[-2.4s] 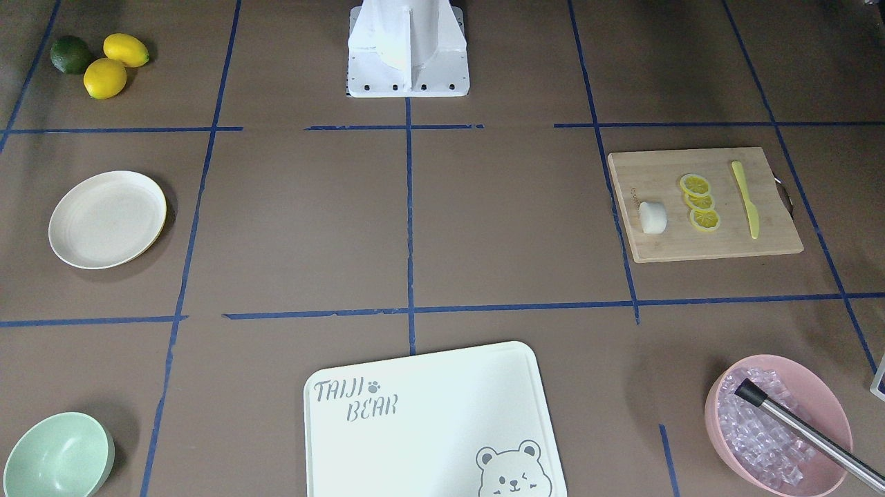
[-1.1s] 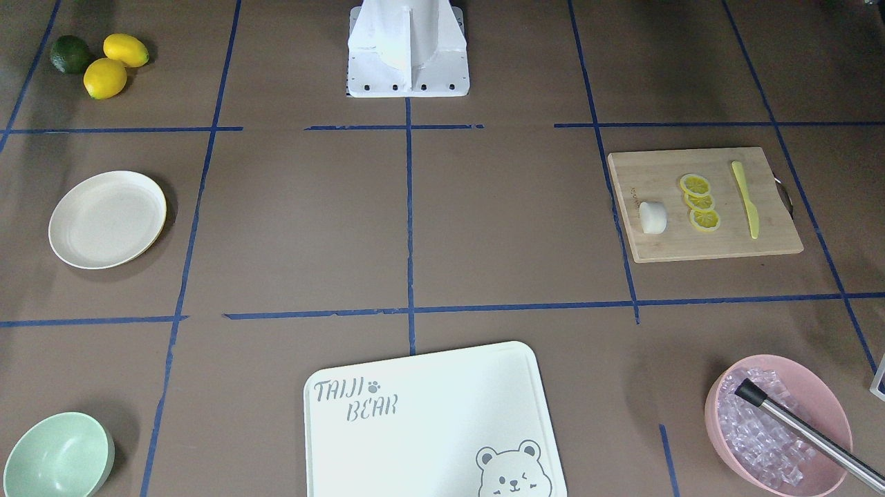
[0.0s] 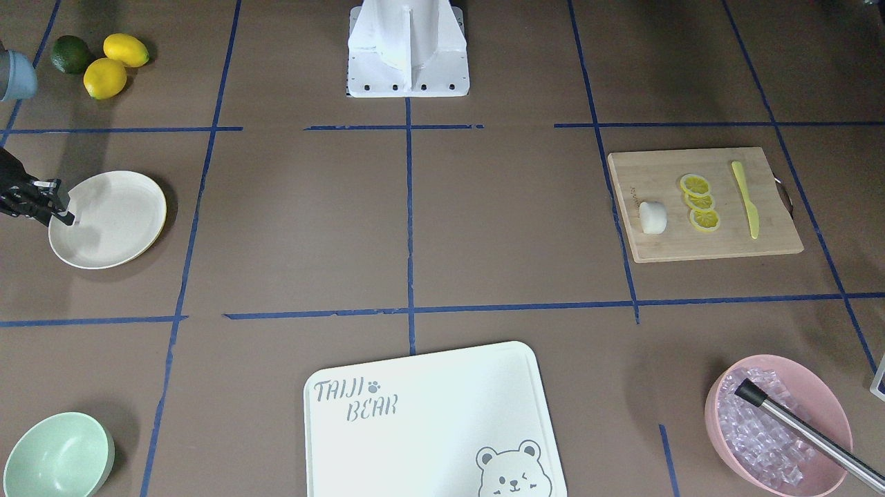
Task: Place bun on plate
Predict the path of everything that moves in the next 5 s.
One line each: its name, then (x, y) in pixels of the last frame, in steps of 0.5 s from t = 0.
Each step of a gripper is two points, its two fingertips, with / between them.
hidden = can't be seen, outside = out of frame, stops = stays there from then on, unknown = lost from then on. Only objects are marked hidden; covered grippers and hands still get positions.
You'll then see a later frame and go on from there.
round white plate: (108, 220) (153, 226) (199, 233) (300, 231) (379, 229) (397, 228) (415, 228) stops
robot's right gripper: (78, 222)/(54, 225) (88, 226)/(85, 227) (141, 238)/(138, 239) (247, 235)/(245, 236) (354, 228)/(352, 228) (375, 224)/(369, 224) (337, 228)/(294, 224) (181, 255)/(122, 259) outside outside outside

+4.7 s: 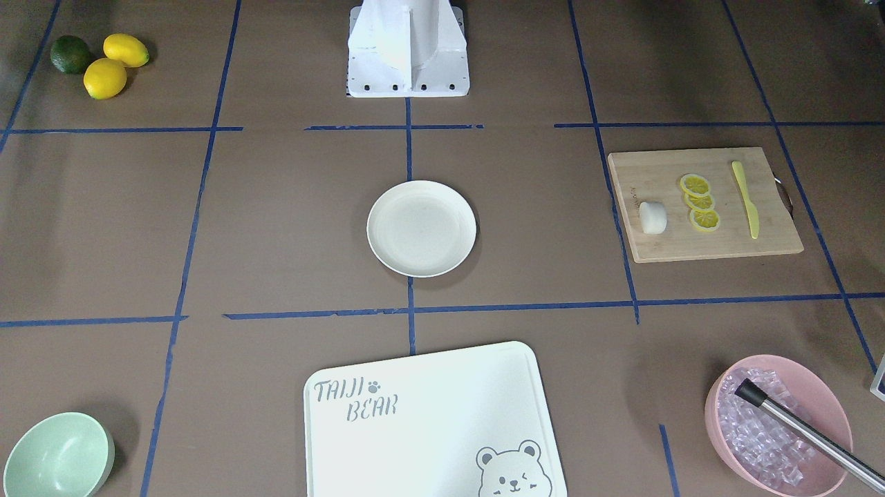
small white bun: (653, 217) (653, 217) (653, 217) (653, 217) (653, 217) (653, 217) (618, 220) (584, 224) (529, 222) (468, 219) (425, 217)
robot's left gripper: outside outside (841, 205)/(788, 191) (729, 217)/(682, 212) (686, 215)/(641, 210) (672, 216)/(637, 211) (650, 217)/(643, 215) (600, 222)/(594, 222) (478, 212)/(470, 213) (426, 215)/(414, 217) (445, 210)/(400, 214)

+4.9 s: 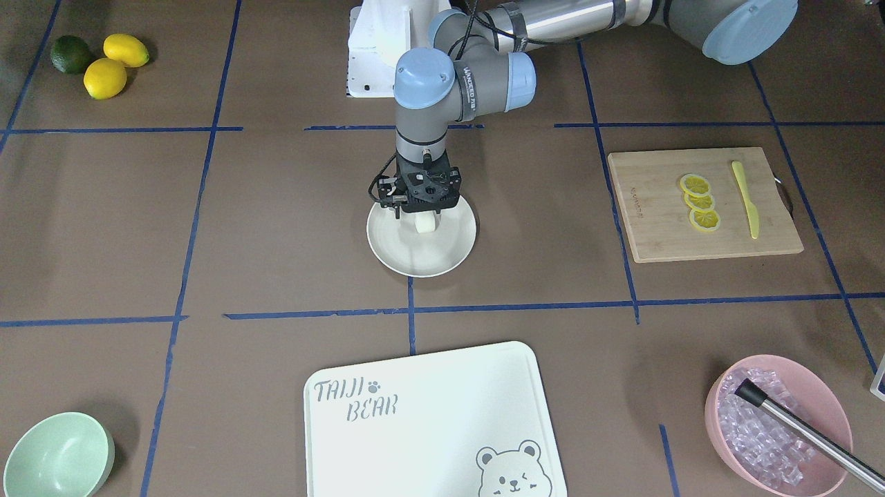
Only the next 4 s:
robot's left gripper: (434, 212)/(401, 216) (505, 206)/(457, 204) (664, 207)/(612, 191) (839, 194)/(784, 179) outside/(870, 162) outside stops

